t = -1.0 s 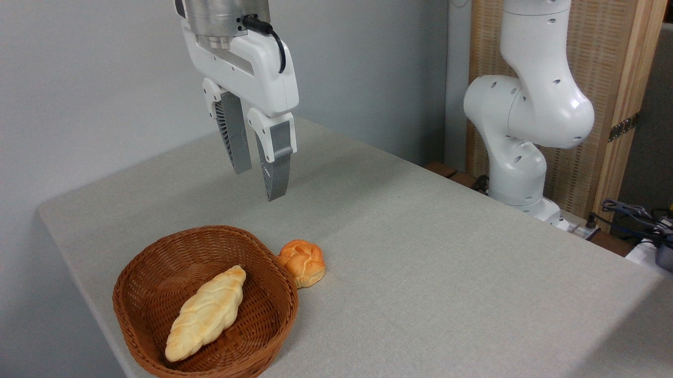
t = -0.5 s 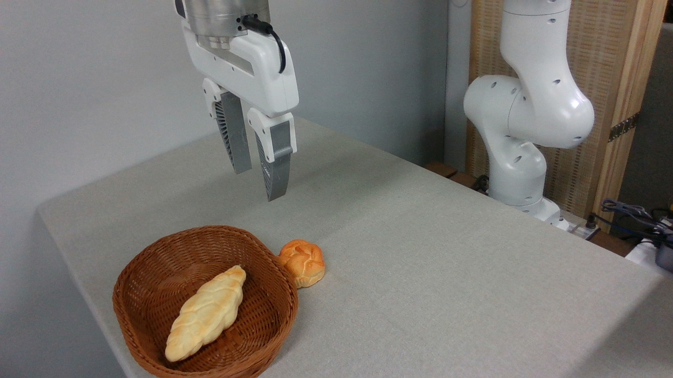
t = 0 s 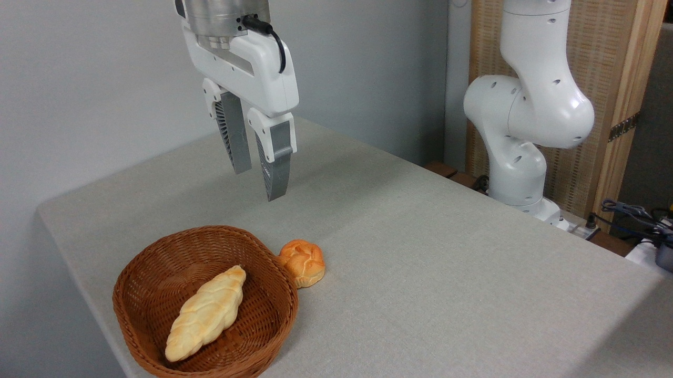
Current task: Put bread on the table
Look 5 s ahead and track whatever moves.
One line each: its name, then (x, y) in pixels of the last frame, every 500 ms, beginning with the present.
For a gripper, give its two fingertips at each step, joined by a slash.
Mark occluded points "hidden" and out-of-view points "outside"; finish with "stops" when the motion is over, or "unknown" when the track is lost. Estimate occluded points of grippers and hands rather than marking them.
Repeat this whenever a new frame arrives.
long braided bread loaf: (207, 313) (207, 313) (207, 313) (207, 313) (217, 308) (263, 281) (310, 254) (342, 238) (354, 245) (379, 270) (376, 269)
robot gripper: (242, 171)/(276, 197) (199, 208)/(228, 240) (196, 241)/(232, 269) (193, 274)/(235, 297) (201, 295)/(246, 314) (254, 269)/(289, 286) (308, 243)/(332, 258) (342, 228)/(361, 243) (347, 229)/(370, 248) (330, 210)/(362, 240) (280, 166)/(309, 192)

